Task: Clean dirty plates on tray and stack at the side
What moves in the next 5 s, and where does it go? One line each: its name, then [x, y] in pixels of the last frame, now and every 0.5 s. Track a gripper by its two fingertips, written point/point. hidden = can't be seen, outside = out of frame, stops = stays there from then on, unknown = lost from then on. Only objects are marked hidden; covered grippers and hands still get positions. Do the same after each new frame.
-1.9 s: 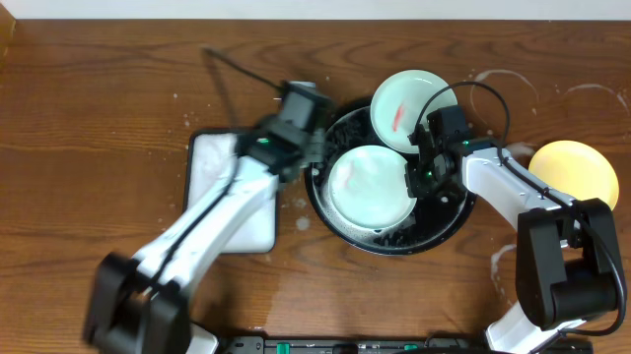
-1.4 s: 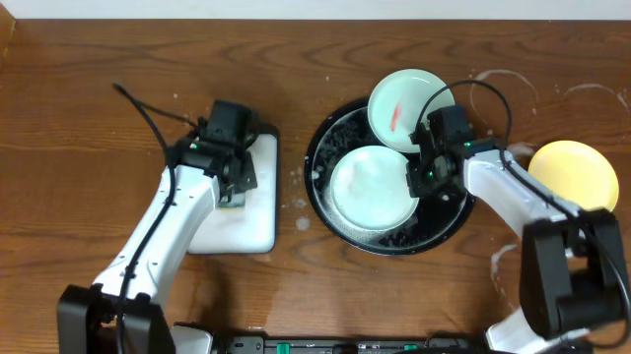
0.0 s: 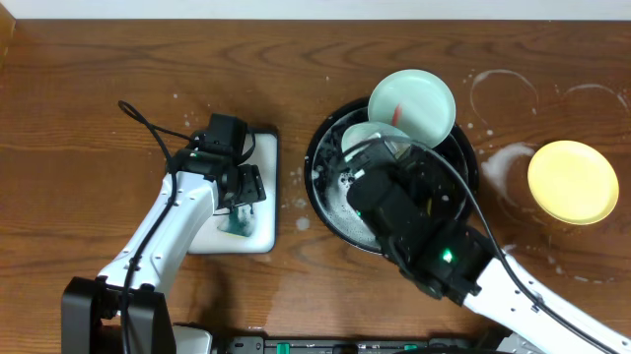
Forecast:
pale green plate: [385, 159] [393, 163] [396, 164] [396, 164] [397, 164] [398, 166] [398, 166] [398, 166] [398, 166] [398, 166] [404, 163]

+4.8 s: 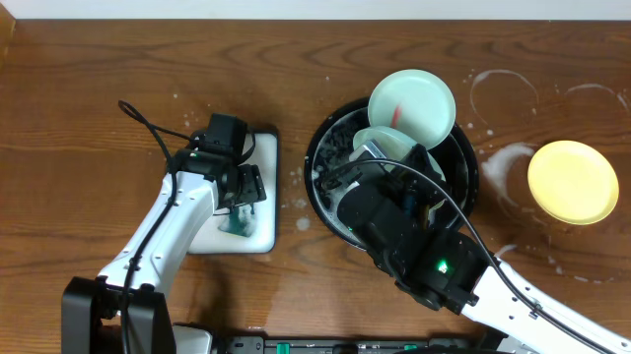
pale green plate: [398, 166] [412, 158] [479, 134] [583, 168] [574, 182] stops
pale green plate: [411, 111] [411, 111] [411, 111] [411, 111] [411, 111] [408, 111] [393, 129] [401, 169] [400, 186] [399, 191] [400, 179]
robot's right gripper: [420, 148]/[420, 148] [446, 141]/[446, 141] [535, 144]/[535, 144] [624, 205]/[624, 205] [564, 136]/[580, 151] [429, 123]/[456, 123] [435, 134]/[435, 134] [446, 175]/[446, 175] [436, 152]/[448, 153] [430, 174]/[439, 170] [441, 179]/[441, 179]

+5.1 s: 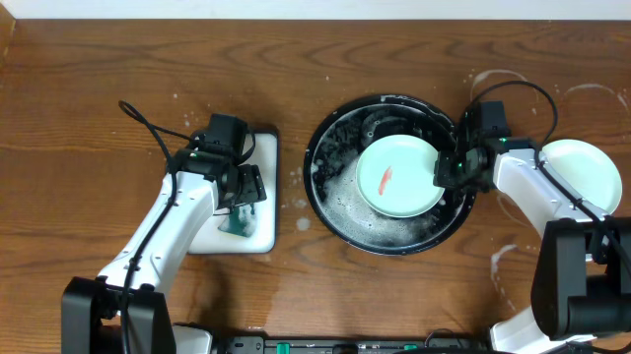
soapy green sponge: [237, 221] [237, 221] [237, 221] [237, 217] [236, 206] [252, 189] [330, 162] [379, 184] [382, 188] stops
robot's left gripper: [216, 195]/[253, 186] [216, 195]/[253, 186] [223, 190]/[258, 181] [240, 197]/[245, 196] [239, 200]/[242, 200] [235, 176]/[238, 176] [333, 130]/[336, 129] [394, 162]/[397, 161] [365, 170]/[369, 170] [383, 164]/[386, 163] [386, 171]/[389, 171]

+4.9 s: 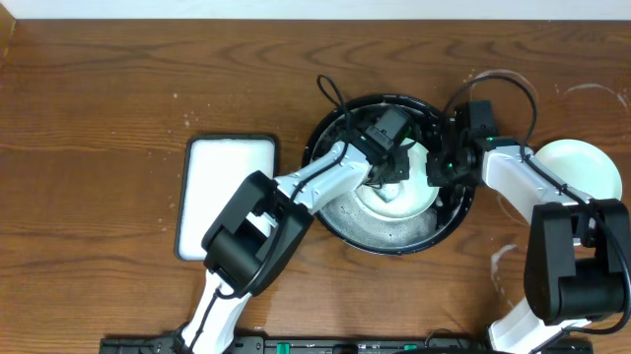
pale green plate: [396, 177] [396, 177] [395, 177] [395, 177] [394, 176] [392, 175] [389, 175] [387, 174] [387, 174] [394, 169] [403, 164]
soapy green sponge: [387, 188] [380, 185] [378, 185] [372, 187] [370, 181] [372, 182] [354, 174] [300, 167] [232, 204] [217, 216] [215, 220]
robot's left gripper: [392, 172]/[395, 171] [367, 164]/[370, 164] [385, 171]/[388, 170] [365, 170]/[368, 170] [387, 165]/[390, 164] [406, 182]/[409, 182] [354, 155]/[357, 155] [276, 132]/[279, 132] [219, 184]/[223, 183] [201, 196]/[236, 186] [200, 196]/[237, 186]
robot's right gripper: [435, 172]/[435, 172] [434, 173]/[434, 173] [434, 173]/[434, 173] [434, 173]/[434, 173] [434, 173]/[434, 173] [434, 173]/[434, 173] [429, 173]/[429, 173] [429, 173]/[429, 173] [429, 172]/[429, 172] [434, 153]/[434, 153] [440, 147]/[440, 147]

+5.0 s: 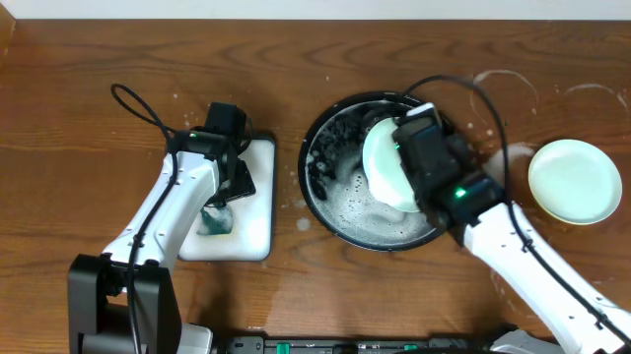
pale green plate: [403, 164] [409, 157] [410, 152] [411, 155] [412, 155] [413, 154] [413, 154] [414, 155] [415, 156] [421, 153] [435, 148]
robot's right gripper: [440, 147]/[440, 147] [437, 143]/[437, 143] [439, 140]/[439, 140] [435, 139]/[435, 139] [435, 139]/[435, 139] [437, 139]/[437, 139] [438, 139]/[438, 139] [438, 139]/[438, 139] [440, 142]/[440, 142] [446, 140]/[446, 140] [460, 137]/[460, 137]

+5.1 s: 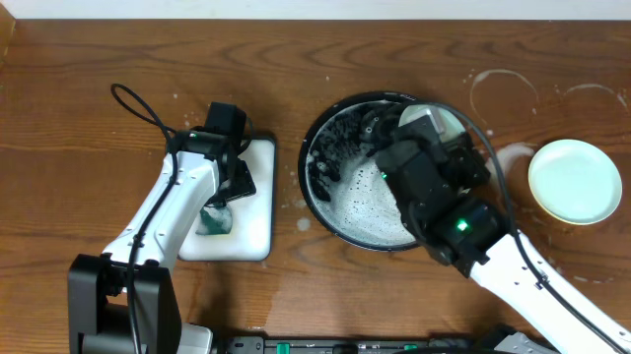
pale green plate: [439, 147] [447, 147] [479, 138] [513, 149] [545, 165] [578, 181] stops
robot's right gripper: [467, 136]/[467, 136] [483, 134]/[483, 134] [528, 138]/[528, 138] [629, 186]/[629, 186] [611, 152]/[626, 175] [462, 128]/[486, 129] [391, 155]/[432, 139] [424, 165]/[475, 136] [439, 212]/[494, 190] [435, 210]/[490, 192] [433, 214]/[486, 195]

